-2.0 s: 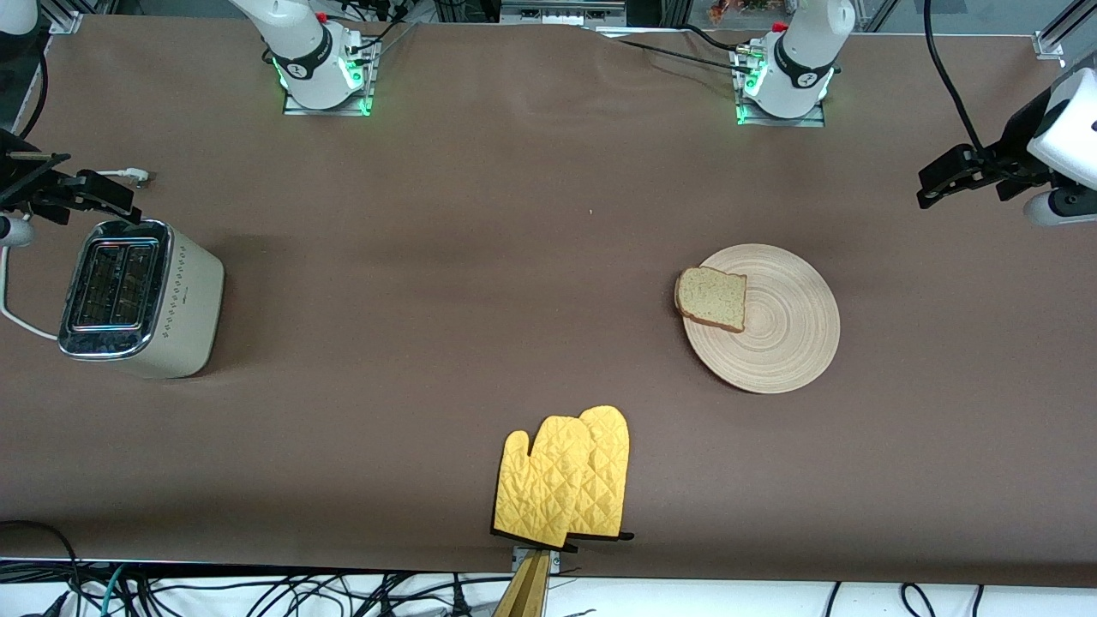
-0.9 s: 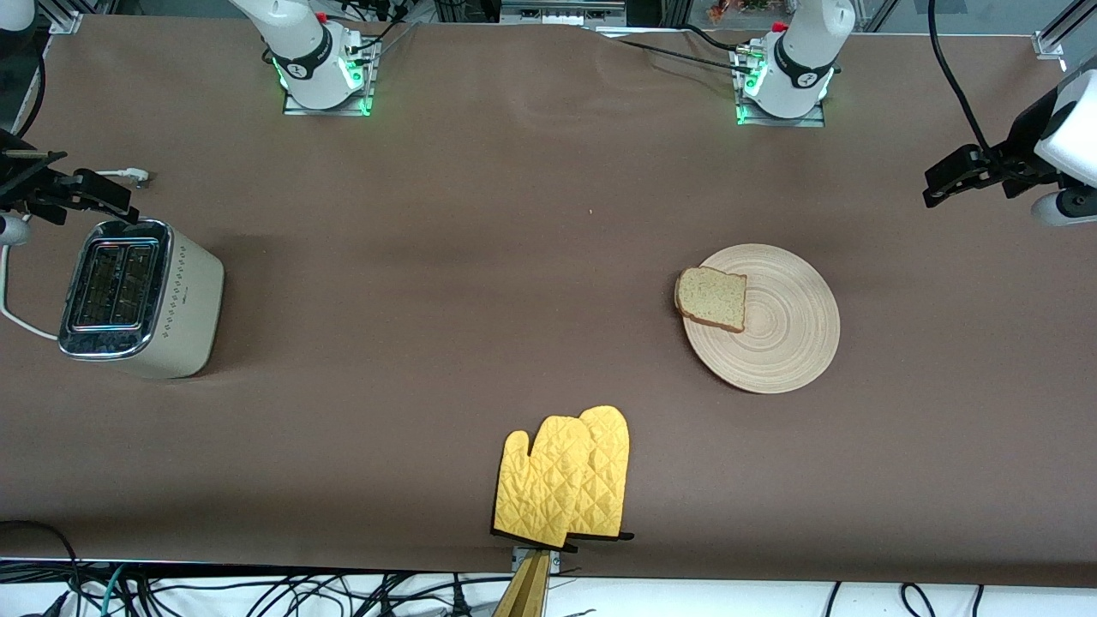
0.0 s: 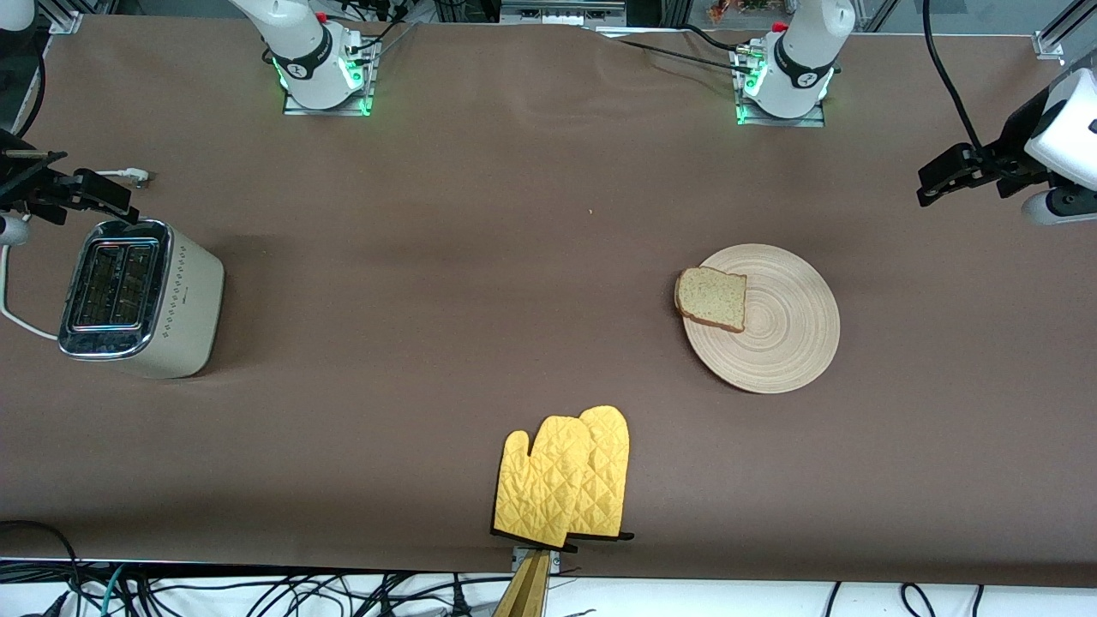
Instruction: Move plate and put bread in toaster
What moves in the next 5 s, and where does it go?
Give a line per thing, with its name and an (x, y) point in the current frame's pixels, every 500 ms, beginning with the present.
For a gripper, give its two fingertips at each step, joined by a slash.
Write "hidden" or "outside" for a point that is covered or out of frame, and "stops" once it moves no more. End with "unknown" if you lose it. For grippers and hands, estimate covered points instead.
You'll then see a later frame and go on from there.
robot's left gripper: (923, 198)/(996, 189) (923, 198)/(996, 189) (923, 198)/(996, 190) (921, 199)/(994, 190) (921, 199)/(994, 190) (923, 199)/(996, 190) (926, 199)/(998, 190) (926, 200)/(998, 190) (927, 207)/(999, 197) (924, 257)/(990, 246) (902, 275)/(960, 264)

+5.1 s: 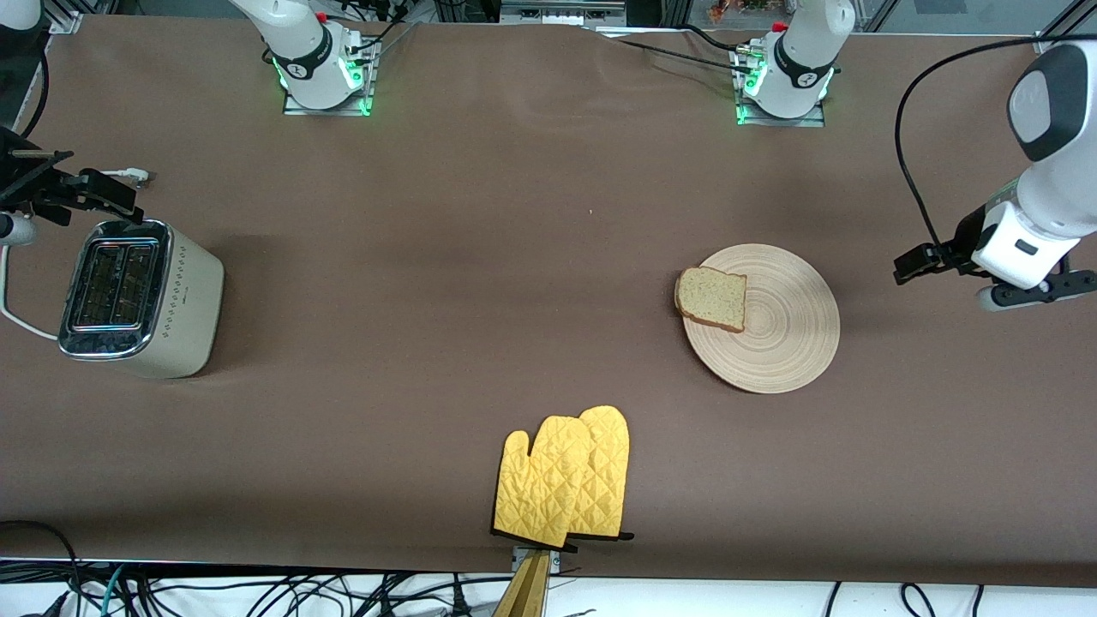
round wooden plate: (761, 319) (761, 319) (761, 319) (761, 319) (760, 319) (753, 318) (746, 314) (717, 312) (642, 318) (569, 312) (498, 300)
slice of bread: (713, 298) (713, 298) (713, 298) (713, 298) (712, 298) (705, 296) (698, 282) (668, 279) (594, 285) (522, 282) (453, 276)
robot's left gripper: (898, 277)/(955, 268) (882, 281)/(918, 290) (857, 270)/(873, 282) (821, 276)/(830, 290) (804, 290)/(812, 303) (798, 297)/(802, 302) (797, 297)/(798, 299) (778, 292)/(778, 293) (712, 298)/(713, 299) (594, 283)/(595, 284) (551, 276)/(553, 277)

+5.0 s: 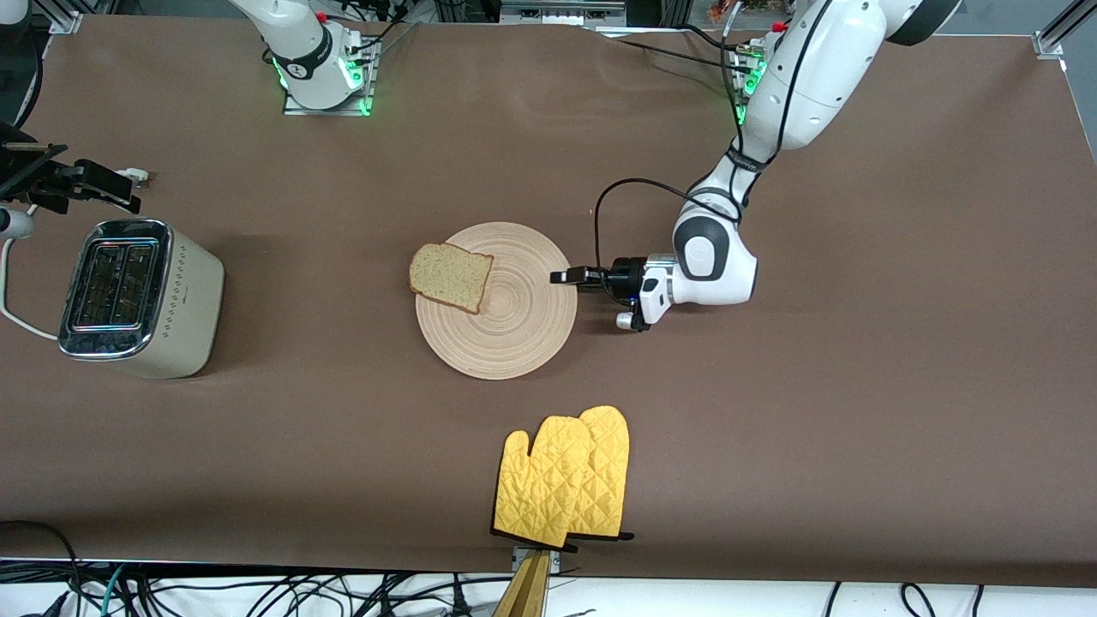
slice of bread: (451, 276) (451, 282) (452, 284) (453, 284) (453, 284) (453, 284) (454, 284) (457, 284) (459, 284) (437, 284) (394, 284)
robot's left gripper: (551, 277)/(552, 277) (542, 282)/(548, 284) (557, 296)/(573, 300) (653, 309)/(668, 316) (785, 291)/(822, 312) (893, 248)/(951, 272) (976, 182)/(1047, 193) (944, 189)/(1010, 181) stops
robot's right gripper: (65, 207)/(130, 207) (67, 207)/(133, 207) (115, 221)/(176, 214) (233, 255)/(276, 247) (330, 265)/(365, 262) (380, 272)/(412, 269) (398, 274)/(417, 271) (407, 276)/(425, 273) (418, 273)/(427, 271) (423, 275)/(425, 275) (408, 280)/(409, 280)

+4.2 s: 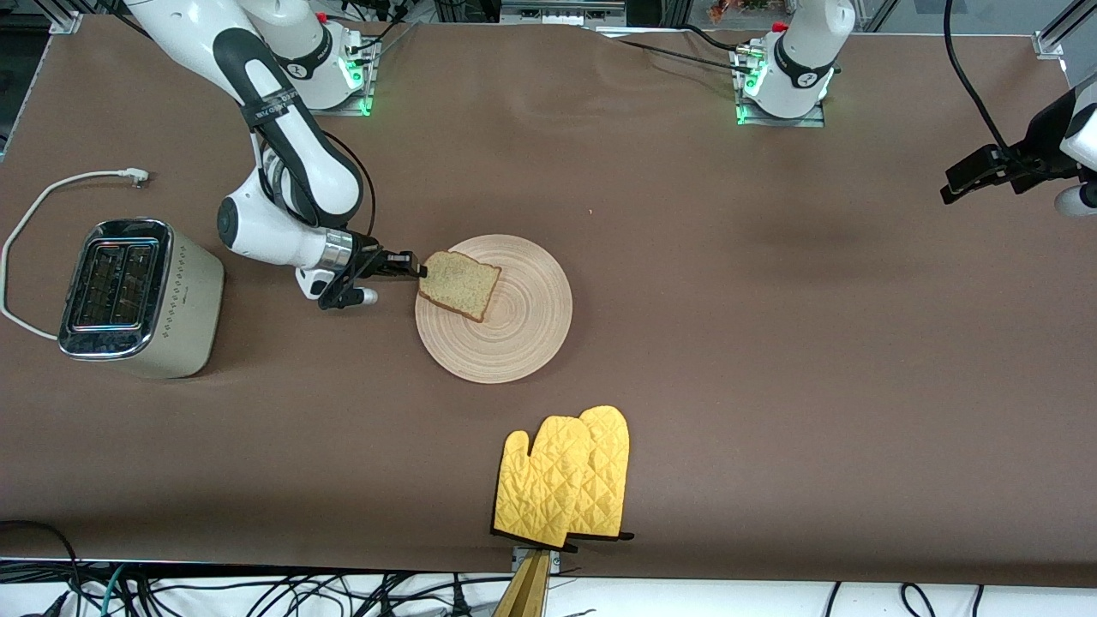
slice of bread: (459, 284) (417, 284) (374, 283) (321, 282) (217, 276) (114, 270) (97, 279) (106, 289) (113, 292) stops
robot's right gripper: (422, 272)/(425, 272) (422, 279)/(423, 279) (386, 283)/(387, 282) (267, 262)/(269, 262) (97, 232)/(100, 232) (25, 245)/(28, 245) (33, 261)/(36, 261) (46, 276)/(52, 275) (48, 287)/(111, 281) (95, 263)/(157, 254) (99, 238)/(164, 225)

